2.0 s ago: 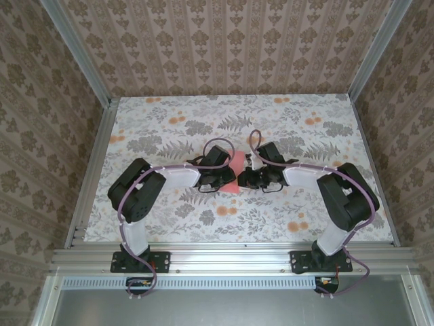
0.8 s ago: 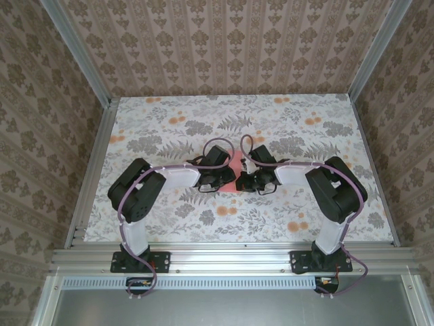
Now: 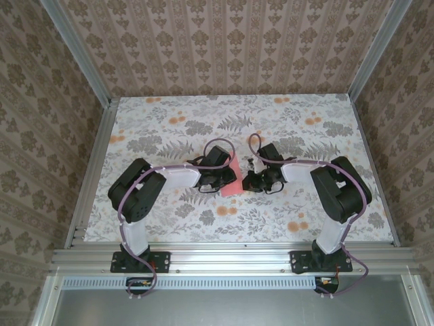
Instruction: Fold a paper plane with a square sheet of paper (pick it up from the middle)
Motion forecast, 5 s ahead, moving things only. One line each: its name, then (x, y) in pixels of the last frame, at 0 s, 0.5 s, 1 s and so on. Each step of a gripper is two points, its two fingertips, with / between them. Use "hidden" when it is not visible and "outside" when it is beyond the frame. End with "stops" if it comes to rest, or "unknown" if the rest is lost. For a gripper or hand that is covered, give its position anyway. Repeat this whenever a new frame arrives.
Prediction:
robot's left gripper: (229, 180)/(233, 178) (230, 180)/(232, 178) (230, 180)/(233, 178) (230, 179)/(232, 177) (224, 174)/(226, 172) (214, 171)/(217, 169) (215, 169)/(218, 167) (228, 175)/(230, 174) stops
robot's right gripper: (243, 189)/(244, 189) (248, 191)/(249, 191) (238, 183)/(240, 184) (239, 187)/(240, 188) (240, 187)/(240, 187) (240, 187)/(240, 187) (240, 187)/(240, 187) (240, 187)/(241, 187) (233, 182)/(234, 182) (236, 185)/(237, 185) (243, 186)/(244, 187)

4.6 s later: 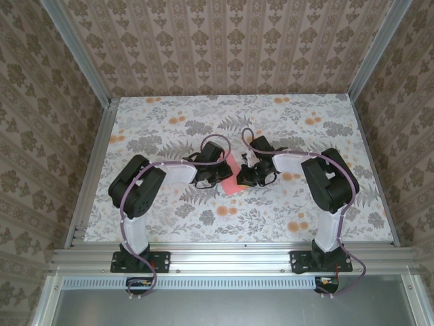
robot's left gripper: (227, 175)/(229, 174) (227, 175)/(229, 174) (227, 175)/(229, 174) (227, 175)/(229, 175) (220, 169)/(225, 167) (208, 173)/(213, 171) (220, 170)/(223, 169) (221, 175)/(224, 174) stops
robot's right gripper: (238, 184)/(239, 185) (244, 186)/(246, 186) (252, 185)/(253, 186) (244, 176)/(250, 177) (238, 171)/(245, 172) (234, 181)/(240, 182) (233, 181)/(240, 182) (233, 177)/(241, 178) (233, 178)/(240, 179) (233, 177)/(238, 178) (234, 181)/(235, 181)

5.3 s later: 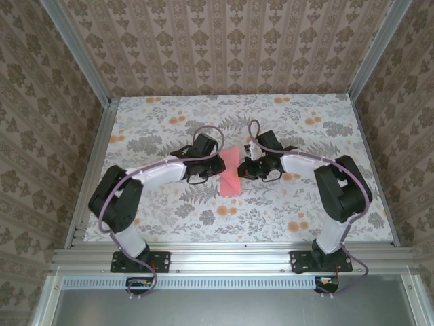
pink sheet of paper: (229, 171) hidden (243, 183) (236, 187) (231, 188) (231, 188) (234, 187) (239, 185) stops
robot's left gripper: (219, 169)/(222, 167) (191, 169)/(195, 167) (167, 174)/(173, 170) (162, 176)/(169, 172) (180, 182)/(189, 179) (202, 182)/(211, 179) (203, 182)/(212, 179) (214, 180)/(222, 177) (228, 176)/(233, 174) (228, 180)/(232, 179) (228, 180)/(232, 179)
robot's right gripper: (237, 176)/(237, 176) (272, 159)/(272, 159) (250, 181)/(250, 181) (228, 192)/(231, 191) (223, 186)/(227, 186) (228, 203)/(229, 203) (229, 201)/(229, 201) (241, 184)/(244, 186) (253, 182)/(258, 184) (251, 188)/(256, 190) (249, 189)/(254, 192)

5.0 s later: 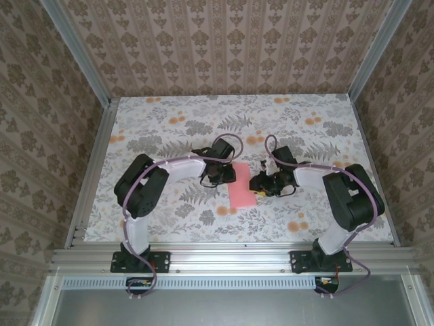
robot's left gripper: (228, 180)/(232, 179) (230, 179)/(233, 179) (230, 179)/(235, 179) (229, 184)/(239, 187) (238, 196)/(250, 207) (241, 194)/(253, 206) (243, 198)/(246, 201) (243, 198)/(243, 198) (241, 196)/(241, 196) (241, 194)/(241, 194) (237, 189)/(237, 189)
robot's right gripper: (248, 189)/(254, 192) (245, 183)/(250, 185) (247, 183)/(249, 184) (248, 185)/(248, 185) (247, 184)/(248, 185) (247, 185)/(247, 185) (247, 184)/(248, 185) (247, 183)/(251, 186) (252, 169)/(254, 170) (246, 176)/(247, 176) (247, 176)/(248, 176)

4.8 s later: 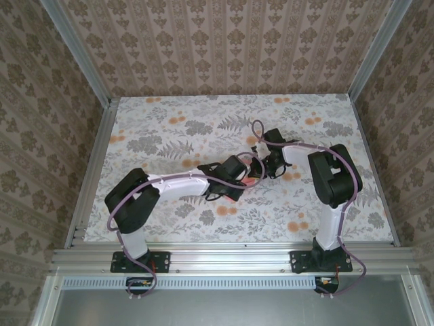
robot's right gripper: (247, 177)/(248, 177) (247, 176)/(248, 176) (248, 169)/(251, 169) (254, 174)/(256, 174) (251, 179)/(253, 180) (249, 179)/(252, 180) (246, 179)/(248, 180) (240, 180)/(241, 181) (240, 185)/(242, 186) (241, 187)/(242, 188) (238, 188)/(238, 189)

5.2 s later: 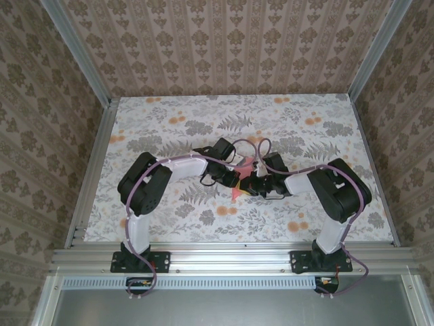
robot's right gripper: (237, 189)/(238, 189) (236, 191)/(237, 191) (235, 192)/(236, 193) (234, 195)/(234, 195) (234, 195)/(234, 195) (233, 197)/(234, 197) (247, 178)/(247, 178) (245, 181)/(245, 181) (247, 175)/(247, 175) (249, 175)/(249, 175) (251, 172)/(251, 172)

